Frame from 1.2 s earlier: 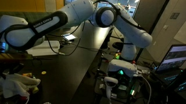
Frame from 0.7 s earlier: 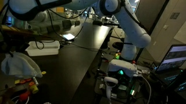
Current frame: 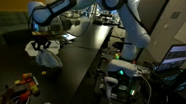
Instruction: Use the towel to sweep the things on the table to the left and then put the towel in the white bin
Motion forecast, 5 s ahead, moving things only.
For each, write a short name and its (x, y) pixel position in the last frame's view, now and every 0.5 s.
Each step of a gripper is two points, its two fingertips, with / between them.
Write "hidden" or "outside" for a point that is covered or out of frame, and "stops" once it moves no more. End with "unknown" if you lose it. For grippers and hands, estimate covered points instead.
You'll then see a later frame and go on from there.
white towel: (48, 59) (57, 65) (57, 69) (50, 73) (40, 77) (28, 78) (21, 68) (34, 56) (45, 50) (51, 45) (49, 40)
yellow disc: (44, 73) (44, 73) (43, 73) hidden hidden hidden (36, 82) stops
orange play-dough tub: (27, 76) (27, 76) (27, 76) (26, 77) (25, 78) hidden (24, 78) stops
orange disc: (32, 84) (32, 84) (32, 84) (31, 84) (29, 85) hidden (28, 86) stops
gripper: (44, 52)/(43, 53) (55, 60)/(54, 61) (52, 68)/(51, 68) (42, 71)/(41, 71) (31, 76)/(29, 76) (19, 74)/(17, 75) (15, 58)/(13, 59) (29, 47)/(27, 47) (41, 42)/(40, 42) (49, 38)/(48, 38) (47, 32)/(46, 32)

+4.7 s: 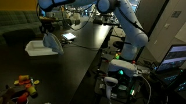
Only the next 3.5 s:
white towel: (53, 43) (48, 38) (49, 38) (53, 42) (52, 44) (51, 47) stops
gripper: (49, 36)/(48, 36) (46, 30)/(44, 30) (47, 32)/(46, 31) (52, 37)/(51, 37) (55, 38)/(50, 38) (54, 36)/(46, 36) (55, 30)/(46, 29) (54, 27)/(44, 25)

